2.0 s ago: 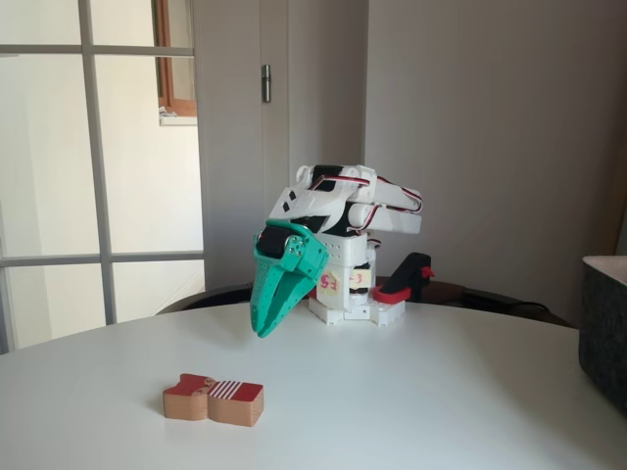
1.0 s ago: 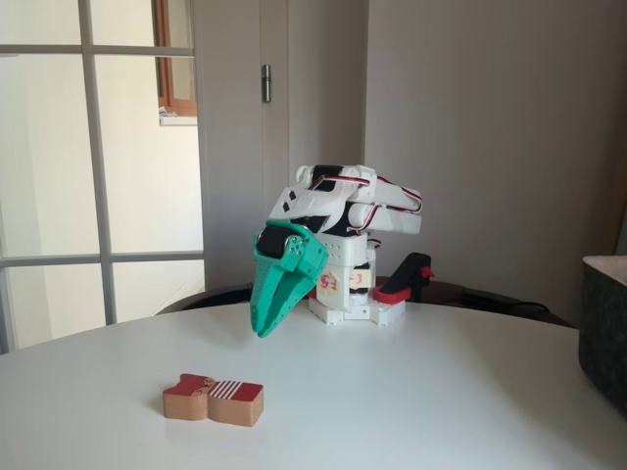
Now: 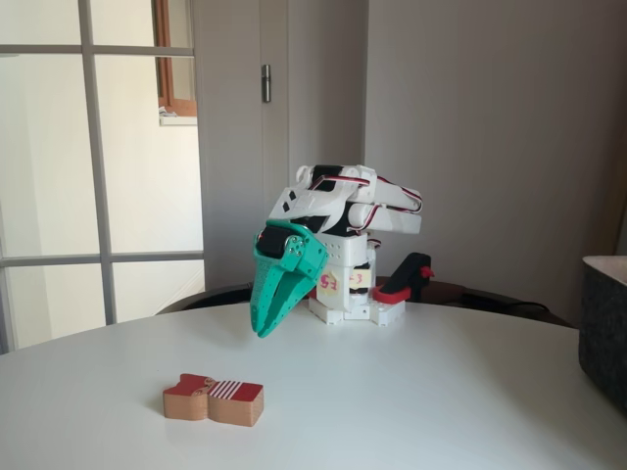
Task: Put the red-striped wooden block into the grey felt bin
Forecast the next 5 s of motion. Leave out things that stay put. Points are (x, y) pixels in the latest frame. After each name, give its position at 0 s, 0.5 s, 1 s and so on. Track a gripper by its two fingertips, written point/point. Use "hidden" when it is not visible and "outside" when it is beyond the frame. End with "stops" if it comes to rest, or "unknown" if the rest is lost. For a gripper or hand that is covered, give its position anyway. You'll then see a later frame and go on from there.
red-striped wooden block: (214, 399) (214, 399) (214, 399) (214, 399) (214, 399) (214, 399) (214, 399) (214, 399) (216, 400) (228, 400) (230, 385)
green gripper: (256, 331)/(262, 336) (256, 331)/(262, 336) (248, 318)/(255, 325) (224, 227)/(237, 243) (238, 323)/(270, 320) (206, 361)/(252, 345) (182, 397)/(239, 369) (190, 421)/(247, 384) (197, 425)/(244, 391) (213, 416)/(242, 391) (214, 401)/(245, 377)

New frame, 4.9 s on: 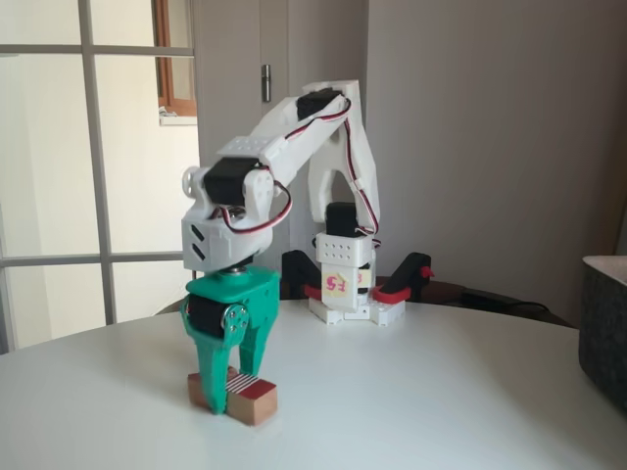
red-striped wooden block: (233, 396) (218, 341) (330, 258) (521, 213) hidden hidden hidden hidden hidden hidden hidden
green gripper: (218, 412)/(247, 387) (202, 354)/(236, 336) (320, 271)/(338, 260) (530, 220)/(516, 214) outside outside outside outside (299, 182)/(311, 189) (208, 249)/(236, 262) (239, 317)/(254, 324)

